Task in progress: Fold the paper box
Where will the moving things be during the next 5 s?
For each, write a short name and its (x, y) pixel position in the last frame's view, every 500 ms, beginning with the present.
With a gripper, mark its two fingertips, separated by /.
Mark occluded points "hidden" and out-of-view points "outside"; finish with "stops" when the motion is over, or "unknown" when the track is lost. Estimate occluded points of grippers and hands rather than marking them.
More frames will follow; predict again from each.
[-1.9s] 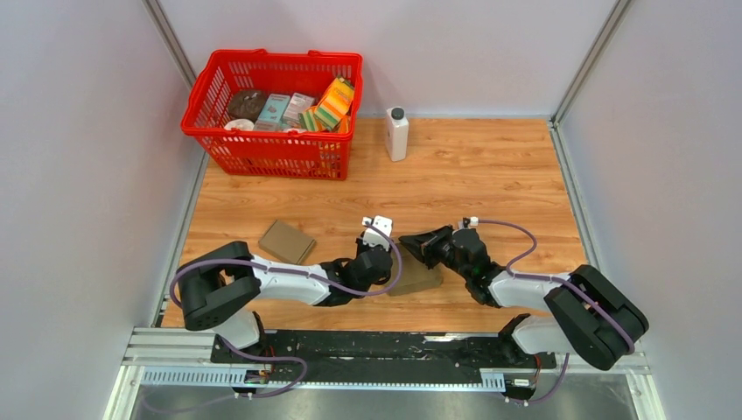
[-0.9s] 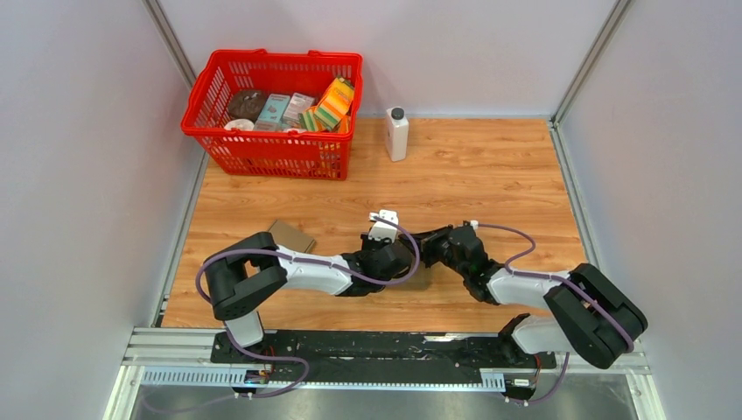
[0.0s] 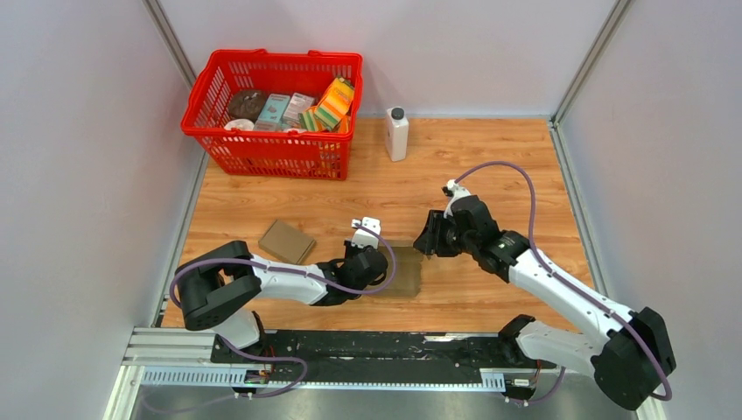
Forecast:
robot's right gripper: (415, 245)/(426, 245) (415, 245)/(424, 245) (413, 243)/(420, 244) (404, 245)/(415, 247) (422, 256)/(422, 256) (427, 258)/(427, 258) (418, 256)/(418, 256) (414, 257)/(416, 257) (428, 254)/(441, 252) (427, 254)/(427, 254) (419, 260)/(419, 260)

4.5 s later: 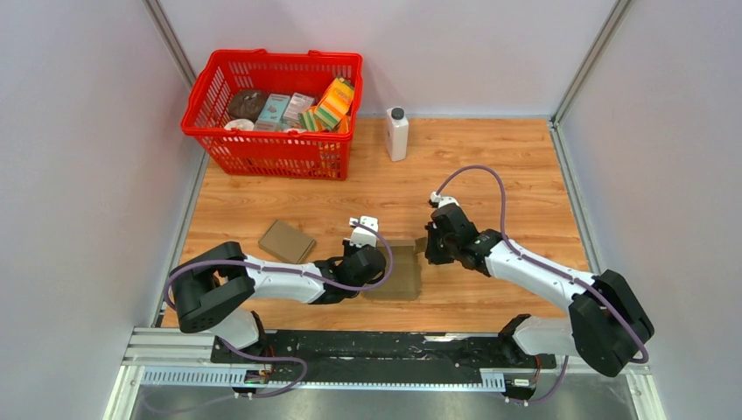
robot's right gripper: (427, 254)/(427, 254) (419, 260)/(419, 260) (416, 262)/(416, 262) (406, 259)/(409, 260) (426, 262)/(437, 261) (421, 259)/(421, 259) (409, 261)/(409, 261) (411, 257)/(421, 258) (425, 266)/(439, 264) (419, 262)/(419, 262) (404, 260)/(404, 260)

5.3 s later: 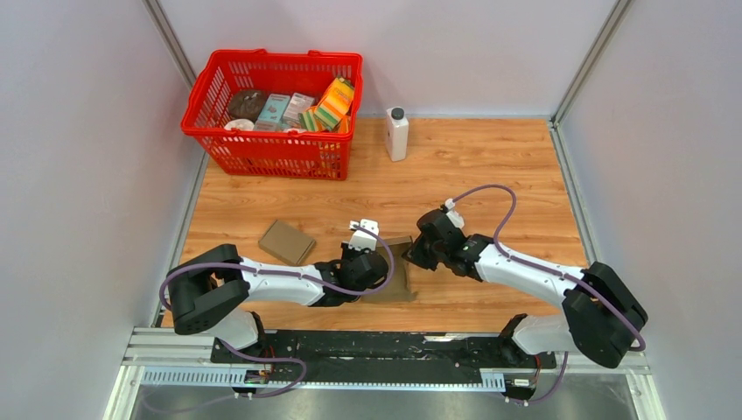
robot's right gripper: (403, 255)/(403, 255) (409, 254)/(409, 254) (410, 253)/(422, 259) (431, 240)/(454, 238) (416, 267)/(428, 261) (403, 266)/(415, 259) (412, 266)/(433, 259) (416, 272)/(426, 269) (407, 266)/(414, 262) (409, 257)/(410, 257) (405, 244)/(405, 244)

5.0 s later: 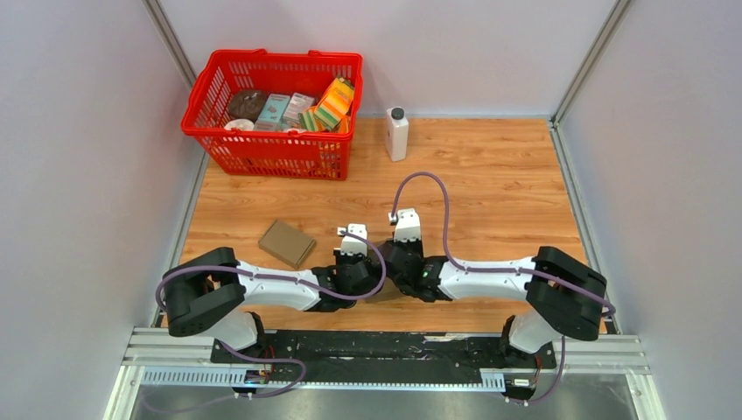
brown cardboard box: (384, 271) (384, 275) (385, 278) (382, 274) (377, 266) (371, 258) (362, 268) (352, 281) (351, 284) (357, 280) (364, 278)
robot's left gripper: (358, 257)/(358, 257) (355, 260)/(364, 261) (352, 270)/(365, 276) (387, 291)/(399, 315) (396, 293)/(399, 307) (387, 277)/(387, 277) (364, 253)/(364, 253) (351, 255)/(351, 255) (347, 255)/(347, 255) (348, 263)/(354, 252) (322, 257)/(340, 246)
robot's right gripper: (405, 245)/(405, 245) (401, 274)/(431, 264) (408, 300)/(424, 297) (407, 292)/(407, 292) (412, 297)/(412, 297) (427, 248)/(455, 252) (404, 288)/(430, 274) (381, 291)/(404, 272) (369, 291)/(387, 266) (379, 265)/(388, 256) (387, 255)/(394, 249)

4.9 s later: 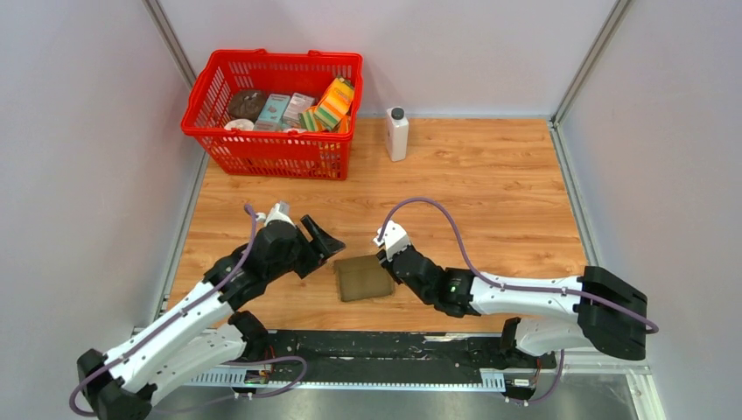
brown cardboard box: (364, 278) (365, 277) (361, 274) (372, 262) (383, 251) (387, 255) (395, 260) (395, 259) (390, 257) (392, 258) (395, 260)
robot's left gripper: (326, 257)/(343, 244) (327, 267)/(344, 270) (334, 263)/(338, 264) (346, 251)/(346, 251) (362, 237)/(362, 237) (367, 245)/(367, 245) (369, 258)/(369, 258) (367, 261)/(367, 261) (364, 265)/(369, 266) (361, 263)/(368, 265) (385, 260)/(386, 260)
robot's right gripper: (387, 256)/(393, 250) (387, 261)/(393, 255) (385, 260)/(385, 260) (397, 247)/(397, 247) (409, 238)/(409, 238) (413, 245)/(413, 245) (412, 265)/(423, 264) (424, 259)/(451, 264) (401, 265)/(427, 266) (404, 272)/(428, 271) (412, 265)/(427, 265)

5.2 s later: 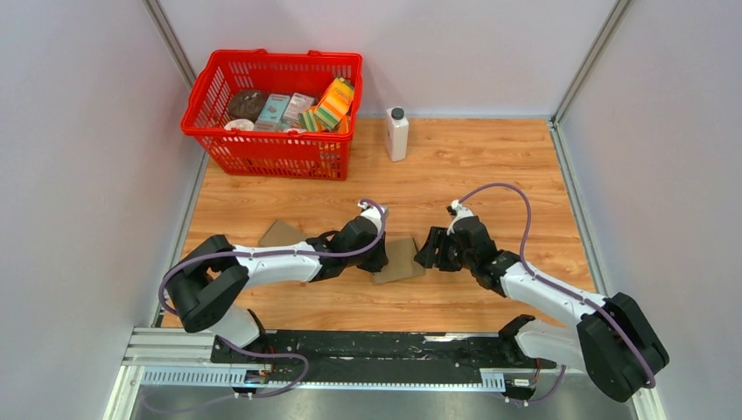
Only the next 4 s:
robot's left gripper: (387, 261)/(387, 261) (378, 259)/(386, 261) (352, 253)/(365, 253) (371, 262)/(378, 262) (352, 264)/(371, 264) (365, 263)/(382, 259) (369, 264)/(385, 257) (374, 260)/(382, 255) (370, 264)/(377, 258)
robot's right gripper: (415, 258)/(430, 259) (413, 257)/(420, 258) (413, 256)/(419, 256) (413, 251)/(418, 250) (414, 252)/(417, 252) (417, 251)/(418, 251) (419, 250)/(420, 250) (417, 254)/(424, 255) (393, 278)/(420, 259)

